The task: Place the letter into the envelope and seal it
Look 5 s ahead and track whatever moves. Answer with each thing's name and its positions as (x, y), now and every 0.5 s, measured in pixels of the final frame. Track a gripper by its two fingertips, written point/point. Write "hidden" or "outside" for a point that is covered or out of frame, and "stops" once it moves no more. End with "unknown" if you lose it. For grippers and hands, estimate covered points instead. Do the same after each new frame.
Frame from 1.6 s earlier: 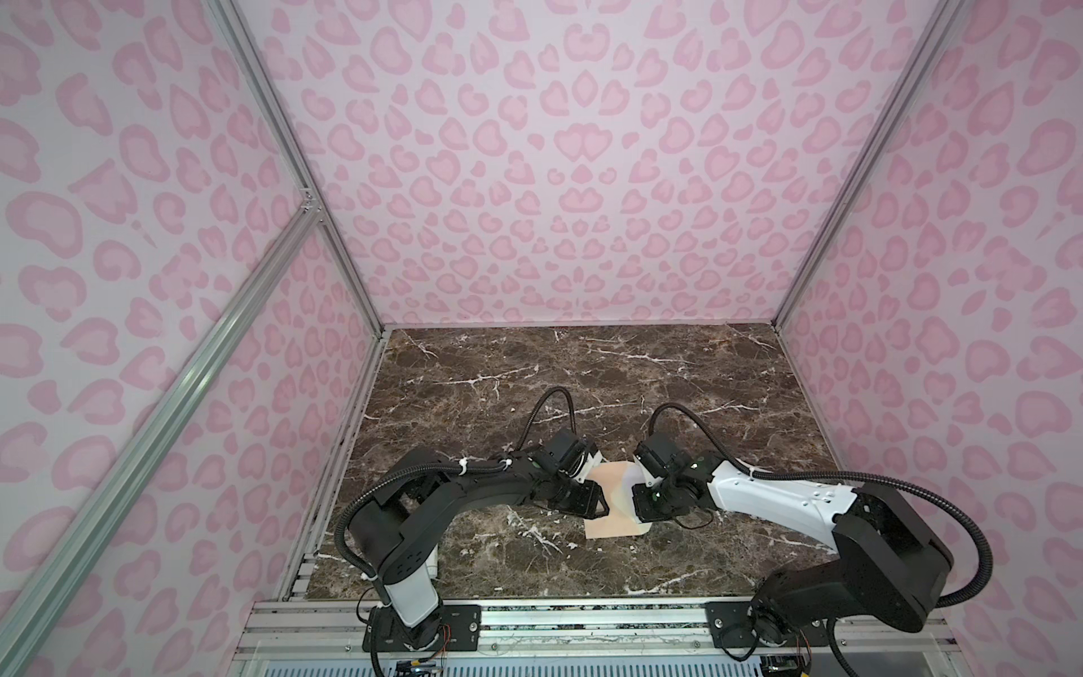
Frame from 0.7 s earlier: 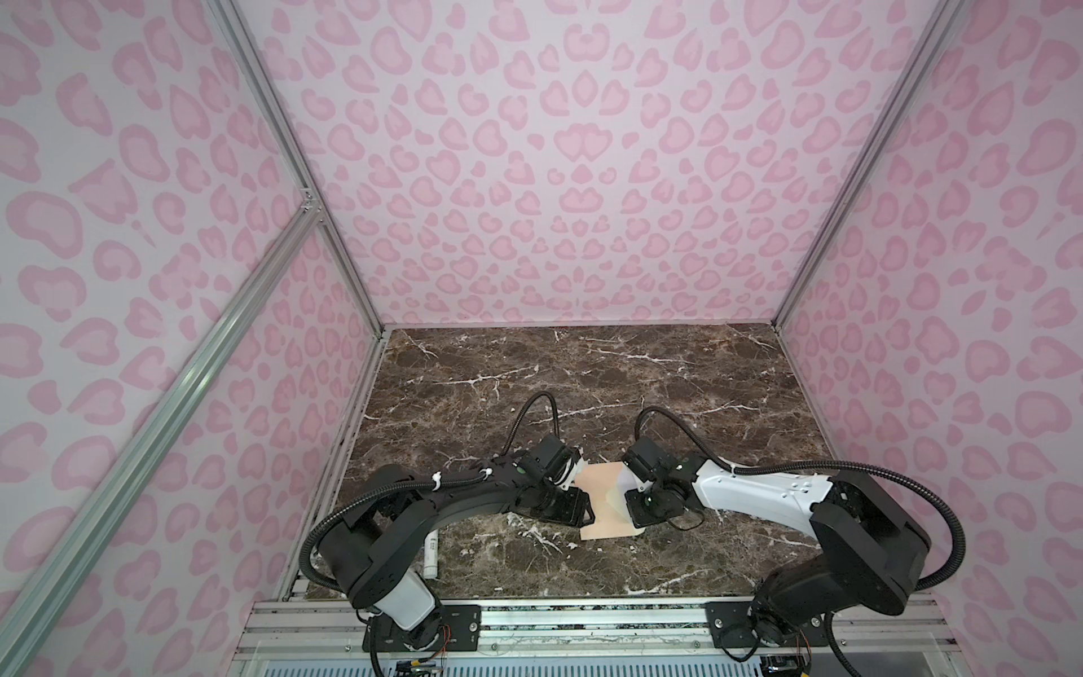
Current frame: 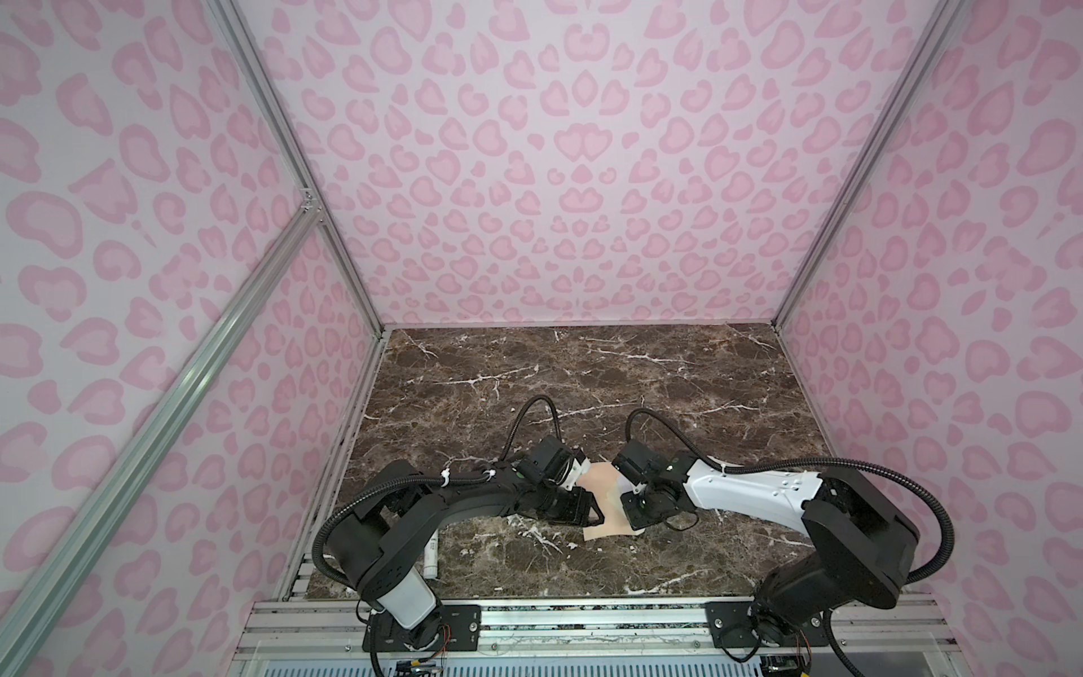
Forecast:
robot's right gripper: (638, 519)/(640, 518) (637, 518)/(639, 518) (630, 517)/(632, 516) (634, 516)/(637, 516) (635, 517)/(638, 516) (636, 518)/(641, 516) (636, 518)/(641, 516) (639, 518)/(642, 517) (632, 519)/(635, 518) (631, 512)/(636, 510) (665, 502)/(682, 505)

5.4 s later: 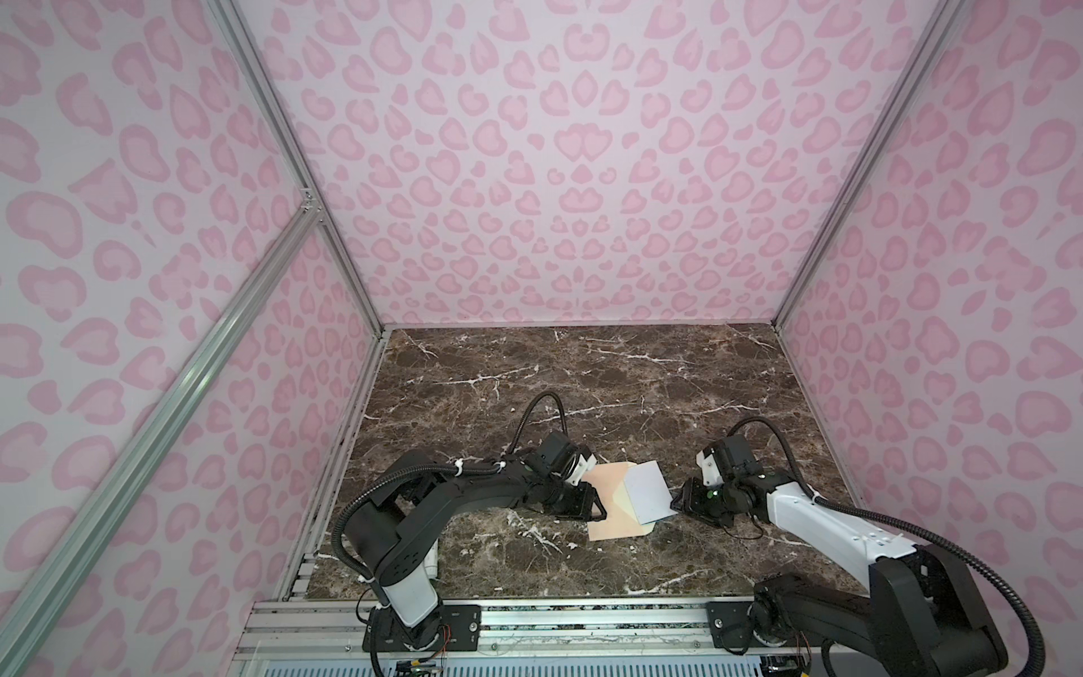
robot's right gripper: (671, 507)/(687, 513) (666, 503)/(676, 509) (665, 500)/(672, 505) (658, 495)/(668, 502) (664, 503)/(676, 511) (663, 501)/(670, 507) (664, 499)/(669, 503) (659, 494)/(665, 500) (656, 494)/(664, 502) (651, 493)/(658, 501) (648, 493)/(653, 498)

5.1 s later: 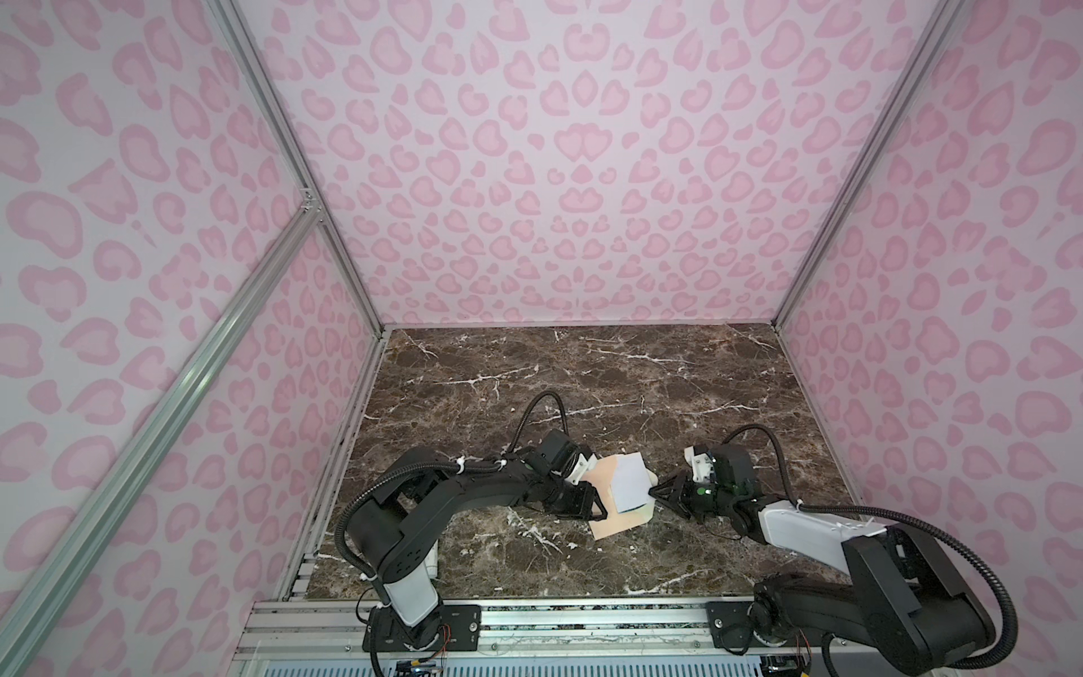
robot's left gripper: (591, 517)/(605, 518) (590, 516)/(605, 518) (590, 517)/(604, 518) (590, 518)/(605, 519) (591, 517)/(605, 518) (591, 517)/(606, 518) (586, 513)/(603, 514) (573, 502)/(598, 505) (564, 514)/(588, 514) (574, 516)/(594, 516) (580, 520)/(598, 520)

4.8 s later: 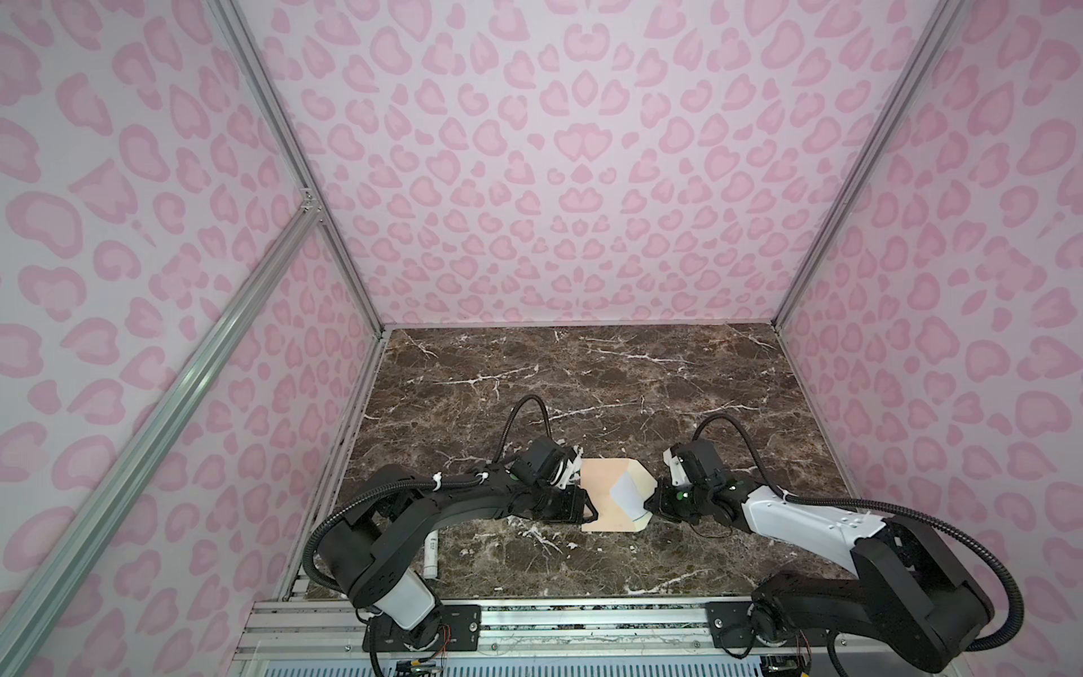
robot's left gripper: (577, 518)/(596, 518) (582, 522)/(599, 522) (584, 525)/(601, 525) (588, 527)/(605, 527) (586, 526)/(603, 526) (572, 512)/(591, 511) (579, 506)/(597, 504) (584, 505)/(601, 504) (585, 505)/(601, 503) (578, 504)/(596, 502) (558, 474)/(582, 474)
robot's right gripper: (645, 506)/(645, 506) (647, 507)/(647, 508) (645, 507)/(645, 508) (636, 508)/(636, 508) (636, 492)/(645, 496) (633, 482)/(642, 484) (629, 489)/(638, 491) (618, 489)/(627, 491) (615, 492)/(624, 493) (612, 481)/(627, 483) (620, 467)/(636, 468)

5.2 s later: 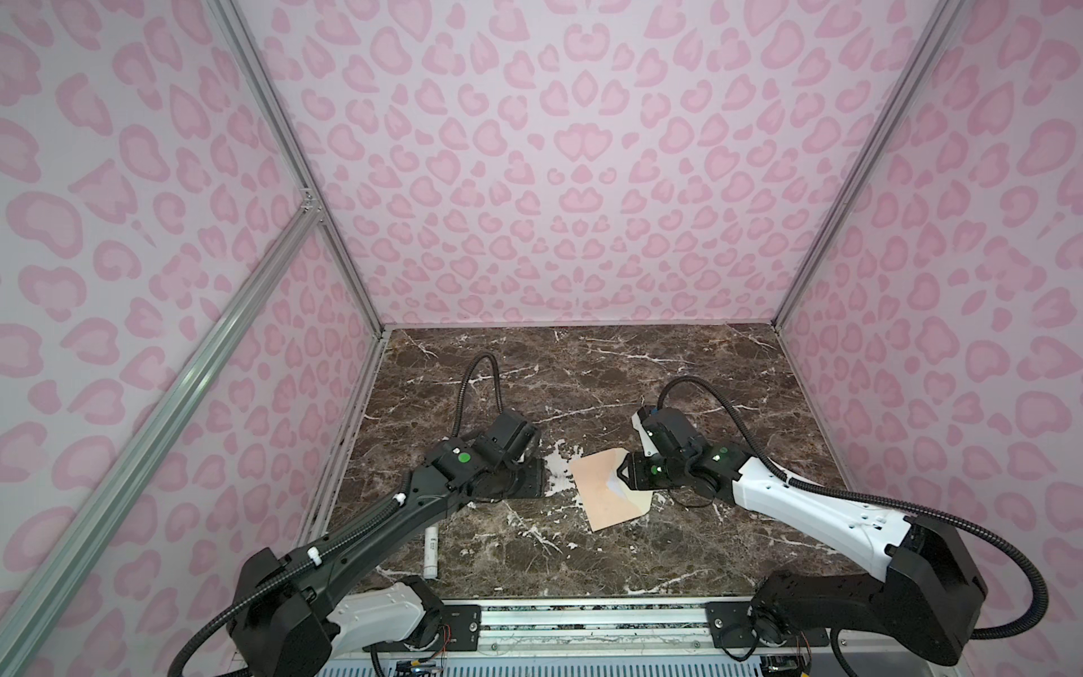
white glue stick: (431, 553) (431, 553) (431, 553) (431, 553) (442, 551) (461, 547) (496, 507) (508, 500) stops
translucent glue cap: (431, 572) (431, 572) (431, 572) (431, 572) (442, 569) (468, 565) (504, 524) (513, 517) stops
robot's left gripper: (518, 481)/(546, 480) (427, 533)/(471, 521) (428, 540)/(465, 521) (426, 544)/(462, 522) (433, 544)/(462, 527) (452, 539)/(467, 531) (488, 497)/(498, 493) (501, 496)/(522, 492) (502, 507)/(524, 505) stops
robot's right gripper: (618, 473)/(633, 472) (606, 485)/(621, 483) (604, 492)/(618, 489) stops

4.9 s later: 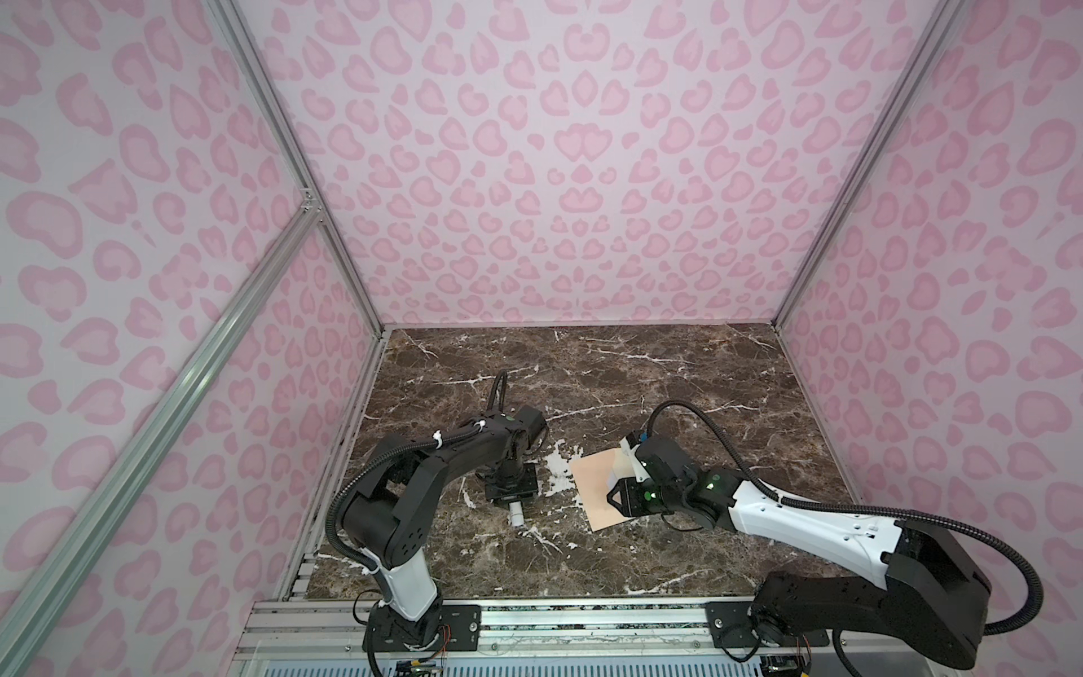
white glue stick: (514, 503) (513, 503) (539, 463) (567, 443) (595, 443) (604, 448) (605, 450) (606, 452) (602, 457) (591, 457) (582, 459)
translucent glue cap: (516, 520) (515, 520) (540, 456) (570, 425) (600, 426) (610, 430) (612, 432) (616, 427) (623, 415) hidden hidden
robot's left gripper: (508, 507)/(523, 505) (507, 509)/(519, 507) (535, 458)/(546, 459) (572, 442)/(582, 447) (599, 440)/(609, 447) (607, 444)/(616, 452) (608, 447)/(616, 455) (612, 449)/(620, 456) (606, 457)/(615, 464) (595, 458)/(603, 466) (586, 456)/(594, 464)
robot's right gripper: (608, 499)/(621, 497) (608, 498)/(621, 496) (626, 462)/(638, 461) (639, 419)/(651, 420) (604, 423)/(622, 421) (600, 424)/(614, 421) (599, 426)/(610, 424) (607, 425)/(614, 423) (626, 398)/(634, 397) (682, 429)/(690, 430) (675, 444)/(683, 445)

